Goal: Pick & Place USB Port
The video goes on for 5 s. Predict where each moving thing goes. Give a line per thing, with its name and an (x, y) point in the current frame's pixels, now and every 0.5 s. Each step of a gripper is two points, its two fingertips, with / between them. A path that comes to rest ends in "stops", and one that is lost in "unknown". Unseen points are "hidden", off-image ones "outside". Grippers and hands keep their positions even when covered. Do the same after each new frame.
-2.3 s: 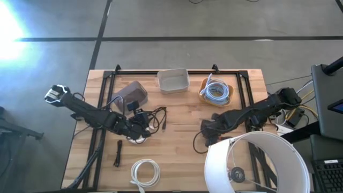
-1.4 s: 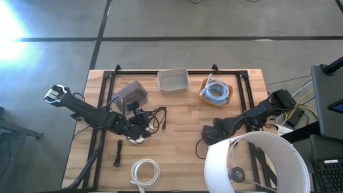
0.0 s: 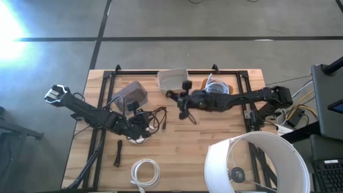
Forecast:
black cable with red tie: (175, 98) (177, 88) (177, 79) (175, 77) stops
looped black USB cable: (158, 117) (158, 117) (158, 117) (158, 117) (158, 117) (158, 117) (158, 117) (158, 117) (158, 115) (163, 103) (167, 88)
robot's left gripper: (152, 112)/(154, 117) (152, 112)/(154, 117) (152, 112)/(154, 117) (152, 112)/(154, 117) (153, 113)/(154, 118) (153, 113)/(155, 118) (156, 109)/(158, 113) (157, 109)/(160, 112) (158, 110)/(159, 111) (164, 104)/(164, 104) (168, 83)/(168, 83)
robot's right gripper: (171, 97)/(171, 97) (176, 82)/(176, 82) (171, 81)/(171, 80) (171, 73)/(171, 73) (176, 72)/(177, 70) (175, 77)/(178, 72) (183, 98)/(185, 93) (190, 104)/(192, 99) (193, 107)/(195, 102) (193, 107)/(196, 101) (192, 115)/(194, 110)

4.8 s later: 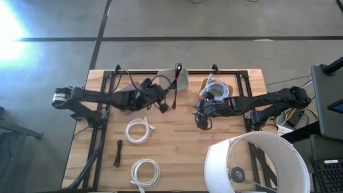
looped black USB cable: (166, 95) (170, 77) stops
robot's left gripper: (167, 90)/(167, 90) (168, 71)/(168, 71) (172, 76)/(172, 76) (175, 72)/(177, 76) (168, 81)/(170, 86) (146, 113)/(148, 118) (123, 137)/(126, 139) (122, 147)/(125, 149) (118, 147)/(122, 149) stops
robot's right gripper: (193, 113)/(194, 108) (192, 115)/(194, 110) (194, 116)/(195, 111) (194, 118)/(196, 113) (194, 124)/(195, 119) (192, 126)/(193, 120) (193, 128)/(194, 123) stops

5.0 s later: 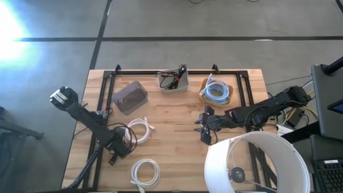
bundled black cable: (117, 153) (124, 148) (140, 121) (160, 89) (170, 79) (172, 79) stops
small white coiled cable: (138, 131) (138, 131) (138, 131) (138, 131) (138, 131) (138, 131) (138, 131) (138, 131) (138, 131) (138, 131) (147, 127)
robot's left gripper: (117, 146)/(120, 147) (127, 146)/(128, 146) (147, 116)/(148, 117) (165, 83)/(166, 84) (172, 74)/(173, 75) (175, 75)/(177, 79) (174, 85)/(177, 91) (156, 120)/(158, 126) (141, 132)/(144, 136) (142, 135)/(146, 140) (150, 139)/(151, 140)

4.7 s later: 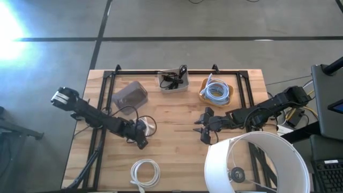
small white coiled cable: (138, 131) (153, 125) (147, 114) (136, 103) (127, 95) (125, 95) (126, 95) (129, 100) stops
robot's left gripper: (142, 136)/(145, 140) (158, 138)/(158, 139) (147, 112)/(148, 113) (135, 103)/(136, 104) (133, 102)/(134, 104) (130, 103)/(132, 105) (131, 102)/(133, 105) (139, 98)/(142, 102) (153, 114)/(155, 120) (146, 147)/(147, 153) (145, 160)/(145, 166)

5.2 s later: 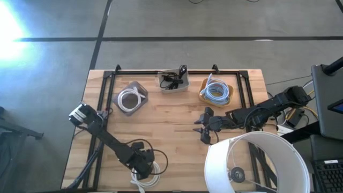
large white coiled cable: (145, 174) (144, 171) (142, 138) (135, 114) (130, 94) (129, 94) (129, 95) (130, 96) stops
robot's left gripper: (145, 160)/(146, 165) (146, 158)/(146, 160) (143, 129)/(143, 129) (133, 95)/(134, 96) (123, 85)/(123, 85) (122, 84)/(123, 85) (122, 84)/(123, 84) (122, 85)/(124, 87) (123, 85)/(126, 89) (123, 79)/(126, 82) (137, 91)/(137, 91)

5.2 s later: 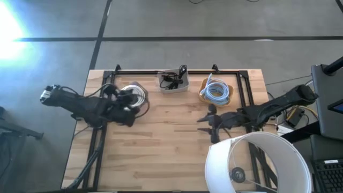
robot's left gripper: (132, 89)/(133, 90) (129, 102)/(129, 102) (140, 117)/(140, 117) (137, 116)/(137, 116) (135, 115)/(135, 115) (135, 110)/(135, 110) stops
robot's right gripper: (197, 129)/(197, 123) (208, 122)/(208, 115) (215, 119)/(214, 113) (223, 117)/(222, 111) (223, 115)/(223, 109) (218, 115)/(219, 109) stops

